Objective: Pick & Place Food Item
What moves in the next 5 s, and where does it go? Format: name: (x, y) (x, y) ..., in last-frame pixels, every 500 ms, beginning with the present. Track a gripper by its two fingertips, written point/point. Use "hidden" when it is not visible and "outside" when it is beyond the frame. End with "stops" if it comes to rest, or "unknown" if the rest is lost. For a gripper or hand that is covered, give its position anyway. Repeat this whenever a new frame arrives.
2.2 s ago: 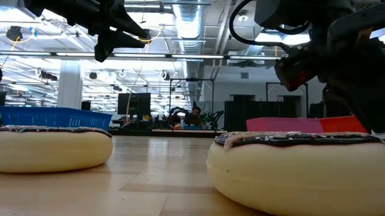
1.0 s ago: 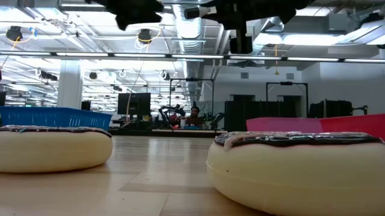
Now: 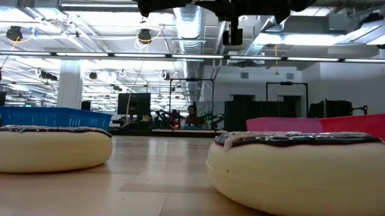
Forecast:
small white bottle with dark cap: hidden hidden hidden hidden hidden hidden (183, 3) (145, 25) (84, 62) (68, 90) (69, 102)
robot's left gripper: (185, 3)/outside (186, 4)/outside (186, 3)/outside (187, 1)/outside outside (187, 0)/outside (186, 4)/outside (148, 28)/(148, 24) (85, 62)/(86, 59) (66, 91)/(69, 88) (68, 106)/(72, 103)
robot's right gripper: outside outside outside outside outside outside outside/(191, 2) outside/(192, 8) outside/(193, 12) outside/(194, 14) outside/(195, 16)

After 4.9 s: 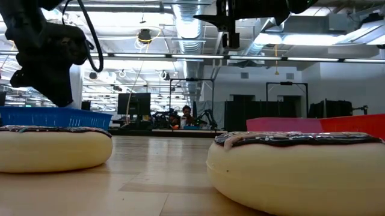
robot's left gripper: (66, 106)/(70, 103) (72, 105)/(76, 102) (75, 105)/(81, 99) (118, 54)/(122, 44) outside outside outside outside outside stops
robot's right gripper: outside/(194, 14) (194, 1)/(196, 19) (196, 8)/(198, 26) (209, 41)/(215, 57) (268, 96)/(277, 102) (303, 99)/(302, 103) (282, 94)/(279, 99) (283, 104)/(275, 107) (282, 114)/(275, 117) (279, 120)/(272, 122) (280, 140)/(272, 139)

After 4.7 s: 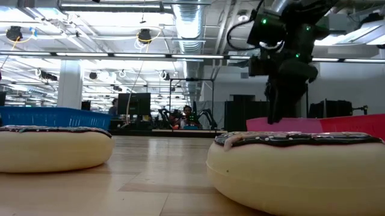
pink frosted toy donut: hidden hidden hidden hidden (283, 111) (315, 94) (351, 90) (355, 94) (346, 102) (349, 108) (355, 112)
robot's right gripper: (274, 122)/(268, 124) (281, 145)/(273, 144) (277, 141)/(272, 140) (277, 141)/(272, 140) (272, 128)/(270, 129) (311, 96)/(310, 98) (342, 86)/(341, 88) (354, 101)/(355, 103) (342, 103)/(347, 104) (351, 112)/(355, 111) (351, 113)/(355, 112)

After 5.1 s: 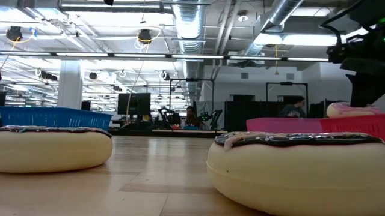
robot's right gripper: (352, 113)/(356, 113) (359, 115)/(363, 114) (354, 109)/(359, 108) (308, 64)/(313, 77) (369, 46)/(365, 75) (342, 24)/(322, 62) outside/(284, 46) (284, 64)/(253, 91) (268, 87)/(247, 100) (259, 47)/(244, 78) (254, 41)/(244, 70)

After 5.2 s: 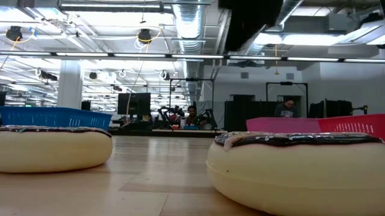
chocolate frosted toy donut: (308, 175) (308, 175) (308, 175) (308, 175) (308, 175) (310, 174) (299, 164) (277, 130) (297, 91) (326, 76) (357, 100)
robot's right gripper: (239, 15)/(238, 53) outside/(255, 27) (282, 72)/(271, 94) (309, 107)/(290, 121) (277, 129)/(268, 138) (295, 179)/(280, 170) (289, 177)/(280, 172) (252, 123)/(253, 125) (295, 81)/(298, 77) (328, 74)/(342, 72) (366, 112)/outside

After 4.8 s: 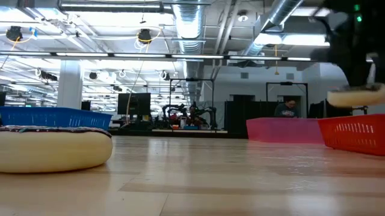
chocolate frosted toy donut: (357, 97) (357, 107) (357, 115) stops
robot's left gripper: outside outside outside outside outside outside (73, 55)/(20, 34) (108, 111)/(79, 110) (96, 133)/(63, 137) (103, 140)/(74, 140) (103, 140)/(73, 140)
robot's right gripper: (358, 99)/(376, 97) (362, 117)/outside (368, 106)/outside (275, 38)/(302, 59) (164, 38)/(200, 60) (198, 19)/(234, 36) outside outside outside outside outside

